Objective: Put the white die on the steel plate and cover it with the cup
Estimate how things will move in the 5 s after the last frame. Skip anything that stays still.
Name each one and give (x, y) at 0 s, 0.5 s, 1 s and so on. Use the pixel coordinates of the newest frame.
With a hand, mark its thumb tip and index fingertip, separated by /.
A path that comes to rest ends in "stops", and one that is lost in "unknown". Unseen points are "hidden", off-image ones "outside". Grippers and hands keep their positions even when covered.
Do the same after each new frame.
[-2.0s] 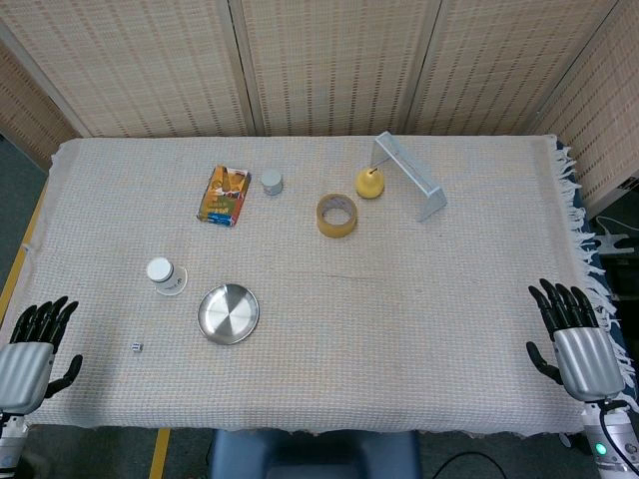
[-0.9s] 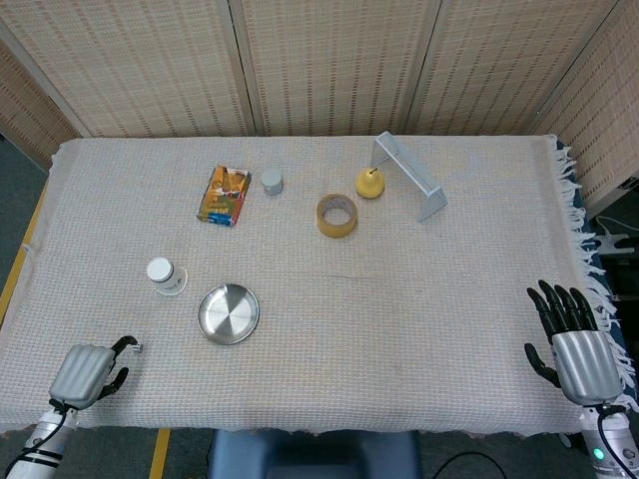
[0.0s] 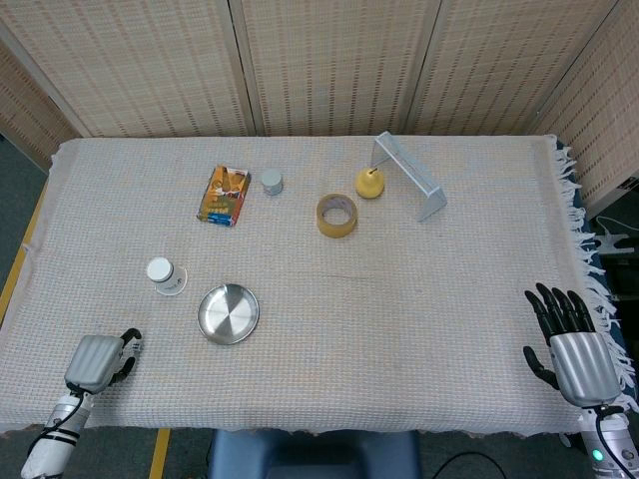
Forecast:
white die: (137, 347) (137, 347) (137, 347) (136, 347) (134, 346) (133, 347) (164, 330) (210, 313) (227, 315) (232, 319) (235, 320)
left robot hand: (132, 359)/(140, 337) (138, 355)/(143, 338) (141, 355)/(144, 341) (139, 353)/(142, 342) (137, 352)/(140, 340) (136, 353)/(139, 342) (165, 336)/(168, 323) (210, 320)/(215, 306) (207, 316)/(212, 293) (163, 304)/(167, 263) (155, 295)/(161, 247)

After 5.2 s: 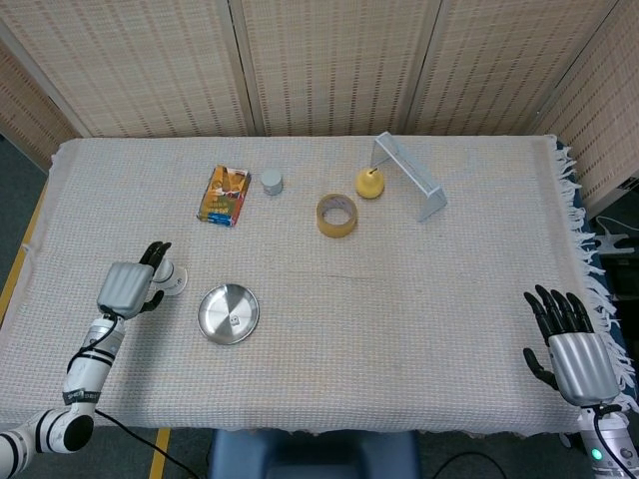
white paper cup: (167, 276) (167, 276) (167, 277) (169, 277) (170, 278) (176, 281) (200, 304) (222, 319) (224, 312) (218, 305) (219, 308)
left robot hand: (161, 292)/(169, 244) (161, 289)/(170, 247) (160, 288)/(168, 253) (159, 287)/(167, 255) (162, 287)/(169, 256) (167, 290)/(173, 261) (187, 314)/(196, 284) (210, 329)/(220, 299) (213, 323)/(223, 293) (207, 316)/(217, 285) (208, 319)/(218, 289)
right robot hand: (526, 350)/(526, 294) (527, 349)/(526, 293) (527, 350)/(526, 294) (526, 350)/(526, 294) (526, 350)/(525, 294) (524, 351)/(522, 295) (520, 356)/(517, 300) stops

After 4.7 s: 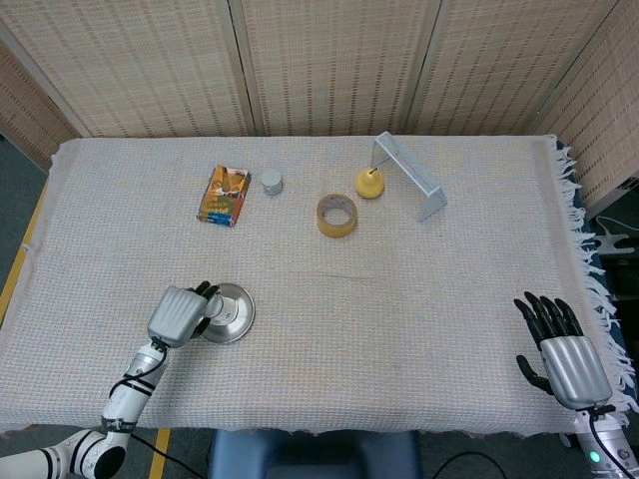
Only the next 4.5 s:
white paper cup: (219, 308) (219, 308) (211, 303) (217, 313) (216, 313) (210, 308) (209, 309) (167, 316) (152, 321) (156, 320)
left robot hand: (208, 319)/(218, 288) (208, 319)/(219, 289) (202, 314)/(213, 284) (208, 324)/(219, 294) (209, 324)/(219, 294) (202, 319)/(212, 288) (199, 320)/(209, 289) (157, 328)/(166, 297) (141, 333)/(150, 289) (136, 341)/(142, 289)

